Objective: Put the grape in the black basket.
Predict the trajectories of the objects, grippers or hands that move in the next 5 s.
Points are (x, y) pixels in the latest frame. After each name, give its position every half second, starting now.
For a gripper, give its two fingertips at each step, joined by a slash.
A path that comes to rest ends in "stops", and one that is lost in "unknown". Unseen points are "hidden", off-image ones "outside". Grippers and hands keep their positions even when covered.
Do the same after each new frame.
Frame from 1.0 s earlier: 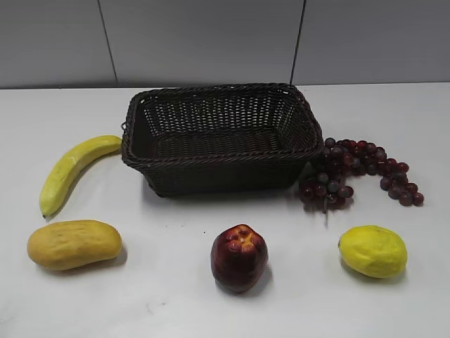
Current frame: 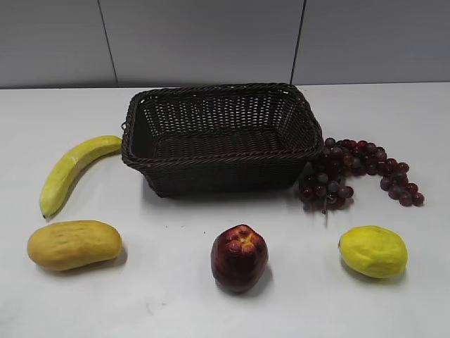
bunch of dark red grapes: (354, 170) (354, 170) (354, 170) (354, 170) (354, 170) (354, 170) (354, 170) (374, 129) (366, 67) (264, 43) (220, 100)
robot's right gripper: outside outside (398, 145)/(409, 118) (371, 143)/(379, 123) (361, 141)/(368, 128) (362, 167)/(369, 140) (364, 165)/(365, 155) (399, 94)/(401, 84) (391, 20)/(394, 10) outside (215, 60)/(217, 53)

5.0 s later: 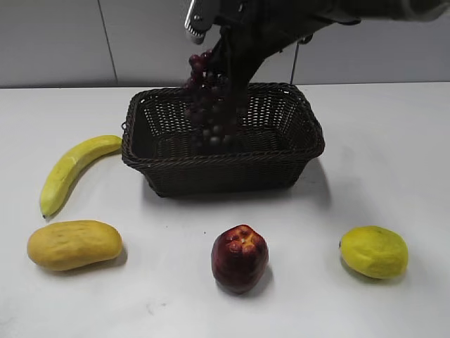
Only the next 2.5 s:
bunch of dark red grapes: (217, 105) (246, 129) (257, 137) stops
robot's right gripper: (215, 64)/(217, 57) (211, 60)/(229, 24) outside outside outside outside

